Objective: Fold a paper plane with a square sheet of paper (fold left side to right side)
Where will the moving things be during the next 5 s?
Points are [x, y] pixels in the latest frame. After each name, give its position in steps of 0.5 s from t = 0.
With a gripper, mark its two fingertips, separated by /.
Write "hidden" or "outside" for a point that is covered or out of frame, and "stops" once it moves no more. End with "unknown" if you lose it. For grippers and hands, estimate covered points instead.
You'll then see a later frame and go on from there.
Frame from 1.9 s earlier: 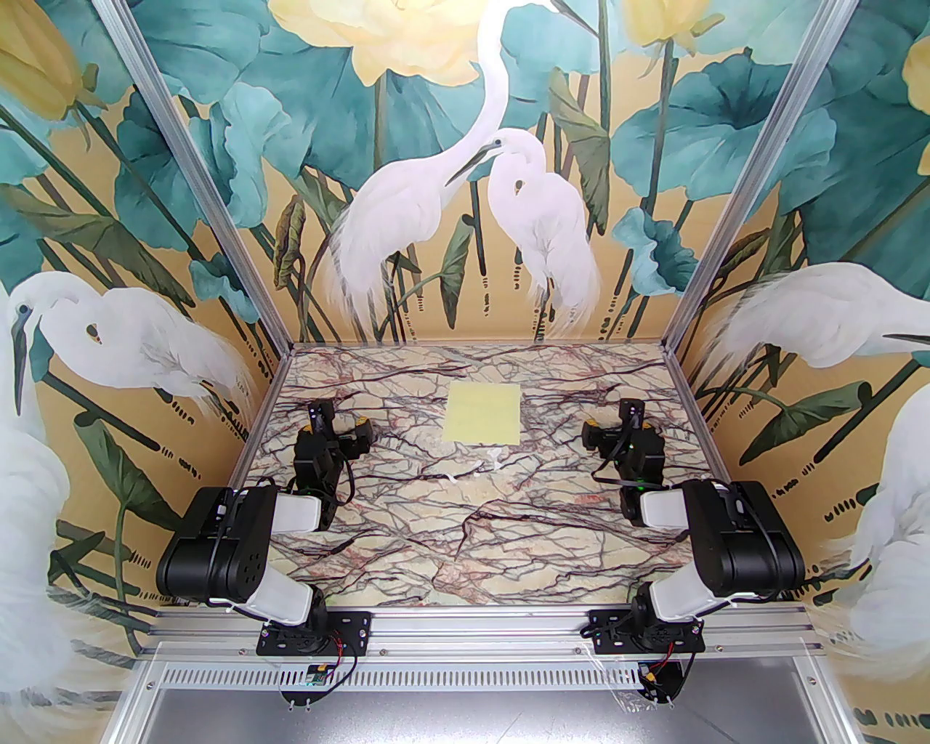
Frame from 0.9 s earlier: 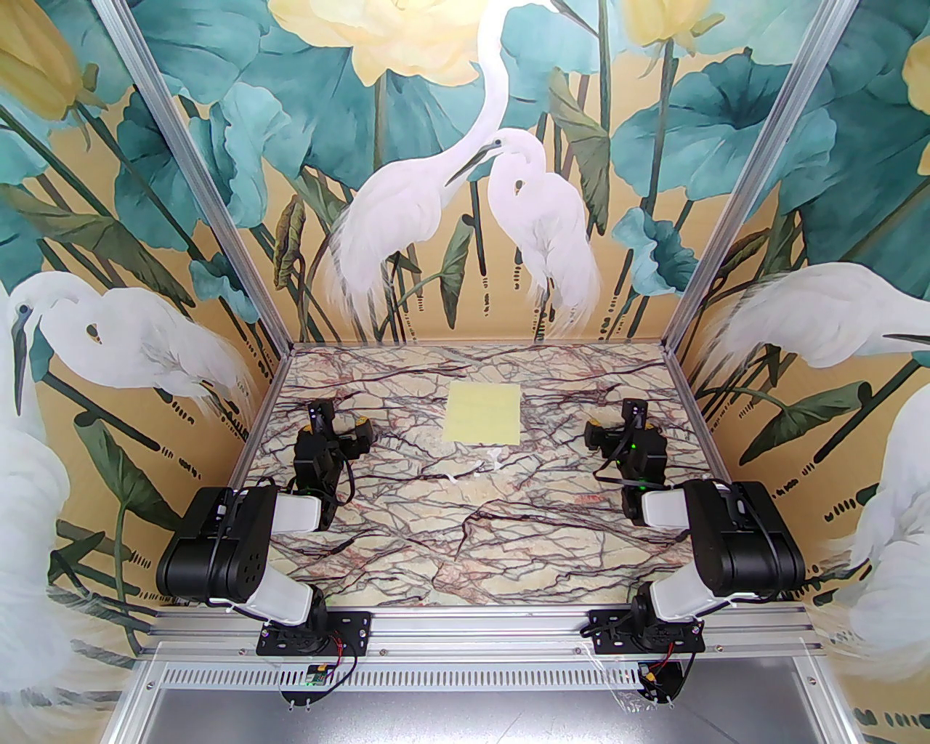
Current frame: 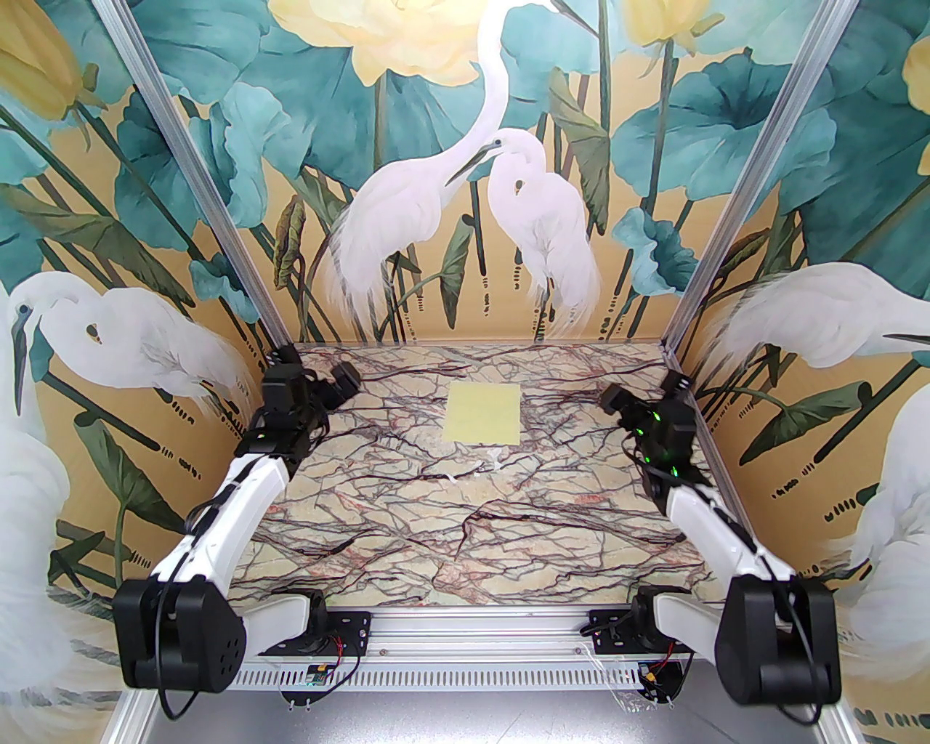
yellow square paper: [482, 413] [482, 413] [482, 413] [482, 413] [482, 413] [482, 413] [482, 412] [485, 411] [487, 410] [493, 401] [496, 398]
left gripper: [302, 392]/[352, 382] [411, 407]/[423, 420] [433, 405]/[440, 418] [449, 405]/[453, 418] [457, 406]/[459, 419] [458, 407]/[455, 421] [462, 405]/[454, 422] [469, 401]/[456, 422] [477, 397]/[459, 423] [481, 381]/[466, 407] [487, 376]/[477, 398]
right gripper: [610, 401]/[654, 417] [520, 394]/[527, 401] [507, 405]/[513, 410] [511, 412]/[516, 416] stops

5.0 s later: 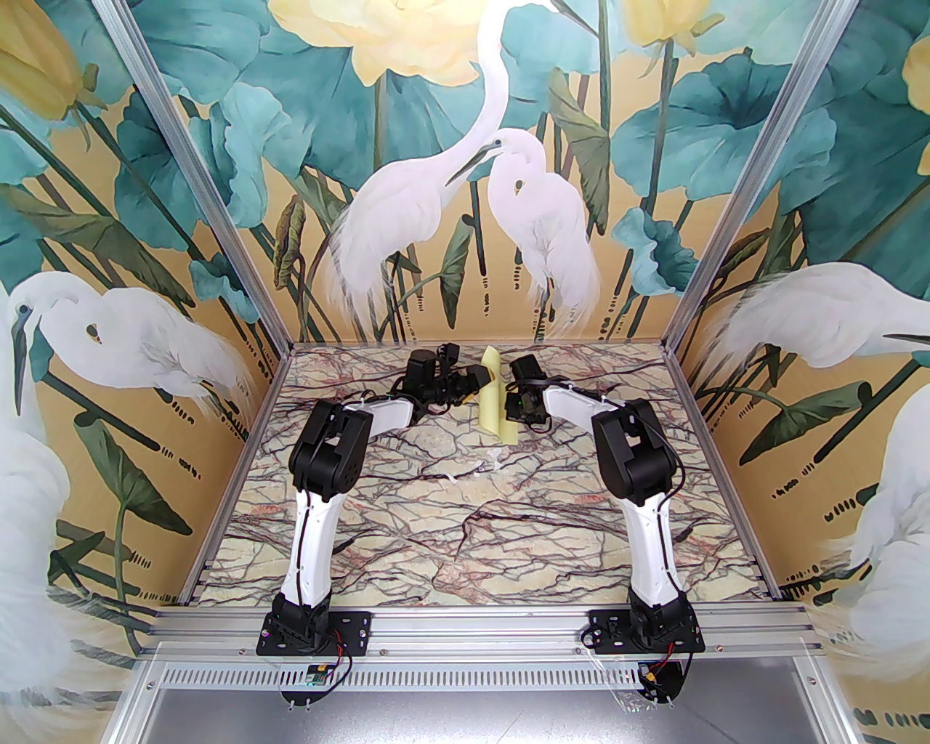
yellow square paper: [496, 398] [486, 406] [485, 415] [486, 414] [494, 414] stops
left gripper: [487, 376]/[477, 398] [486, 374]/[474, 395] [477, 396]/[459, 415] [475, 396]/[459, 414] [482, 390]/[463, 411] [490, 389]/[471, 410] [497, 391]/[480, 411] [500, 394]/[483, 412] [500, 397]/[482, 414] [499, 400]/[481, 416] [495, 404]/[482, 416]
right gripper: [511, 414]/[516, 418] [511, 414]/[516, 418] [511, 414]/[516, 418] [511, 414]/[516, 418] [511, 414]/[516, 418] [514, 409]/[519, 415] [517, 400]/[525, 410] [516, 395]/[525, 407] stops

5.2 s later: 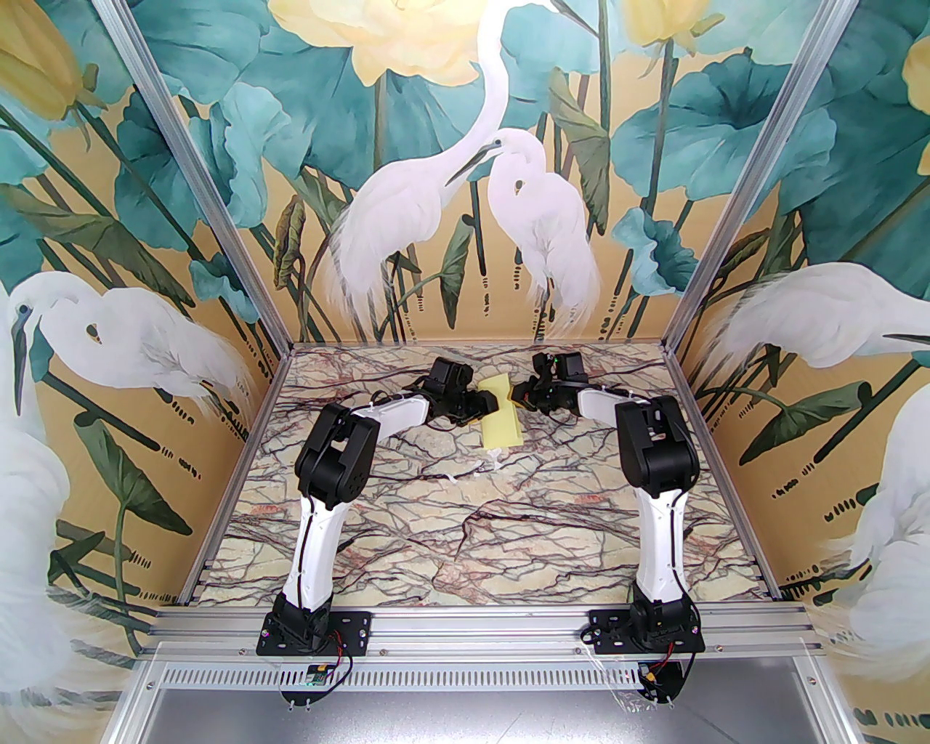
right gripper: [511, 391]/[520, 405] [516, 391]/[525, 405] [516, 393]/[527, 409] [519, 396]/[530, 411] [521, 398]/[531, 412] [517, 405]/[525, 416] [514, 413]/[520, 419] [515, 407]/[523, 415] [519, 396]/[529, 406] [527, 390]/[537, 402] [527, 391]/[537, 403]

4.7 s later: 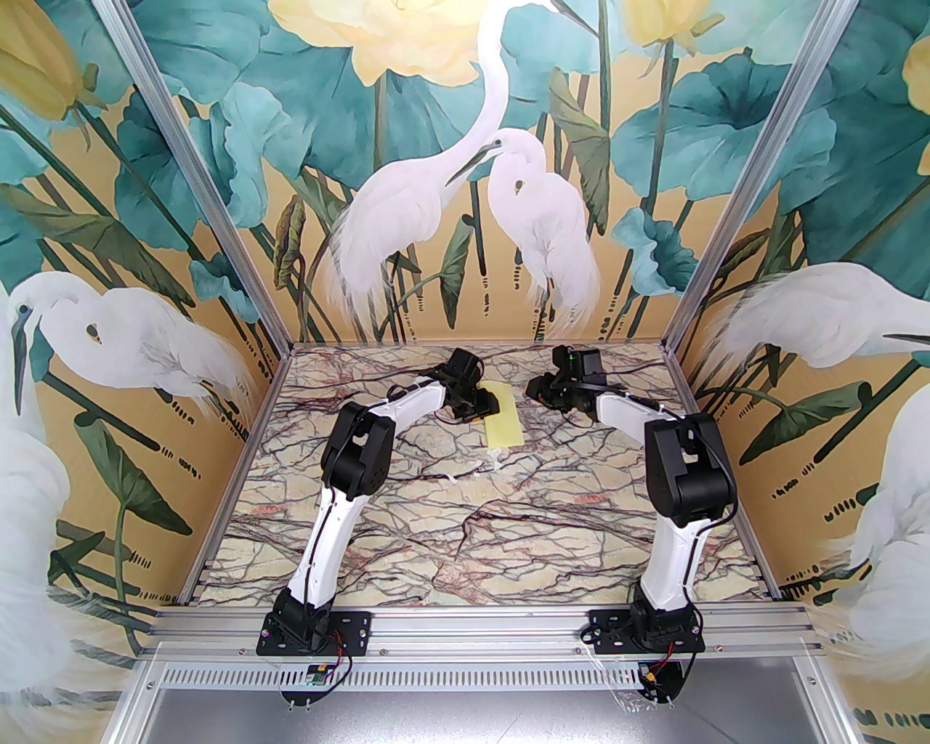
right gripper: [529, 389]/[539, 401] [526, 392]/[536, 404] [525, 394]/[535, 405] [517, 400]/[526, 409] [519, 403]/[528, 410] [536, 399]/[545, 409] [516, 401]/[524, 410] [511, 408]/[519, 414] stops

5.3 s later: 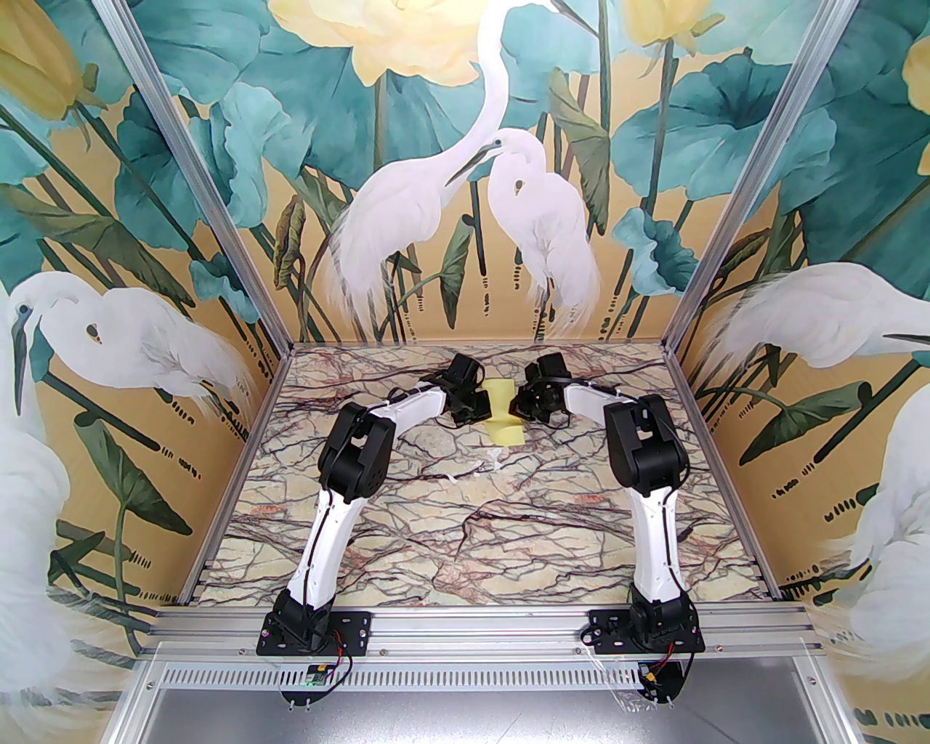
left gripper: [487, 411]/[480, 418] [487, 411]/[480, 418] [486, 406]/[478, 413] [484, 400]/[477, 408] [489, 410]/[481, 417] [501, 422]/[492, 430] [498, 432]/[490, 439] [498, 432]/[490, 439] [493, 419]/[485, 426] [488, 406]/[480, 414] [487, 404]/[480, 411]

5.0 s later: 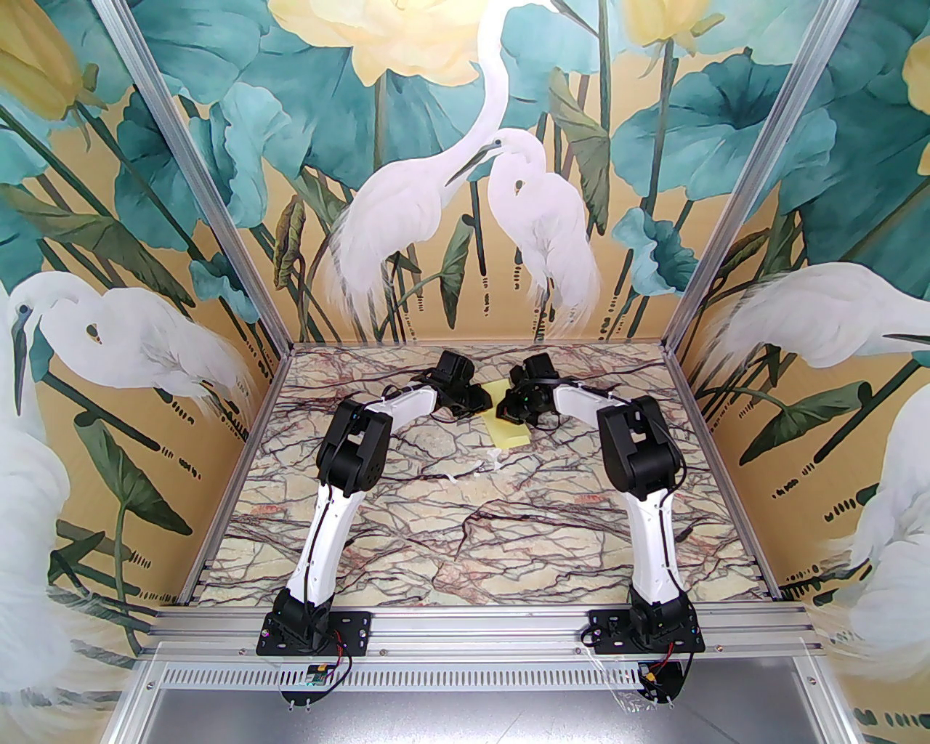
right gripper: [497, 413]/[504, 418] [491, 414]/[498, 420] [485, 417]/[493, 423] [487, 423]/[494, 429] [488, 429]/[495, 435] [490, 431]/[497, 437] [493, 446]/[501, 452] [499, 459]/[506, 465] [495, 441]/[503, 447] stops

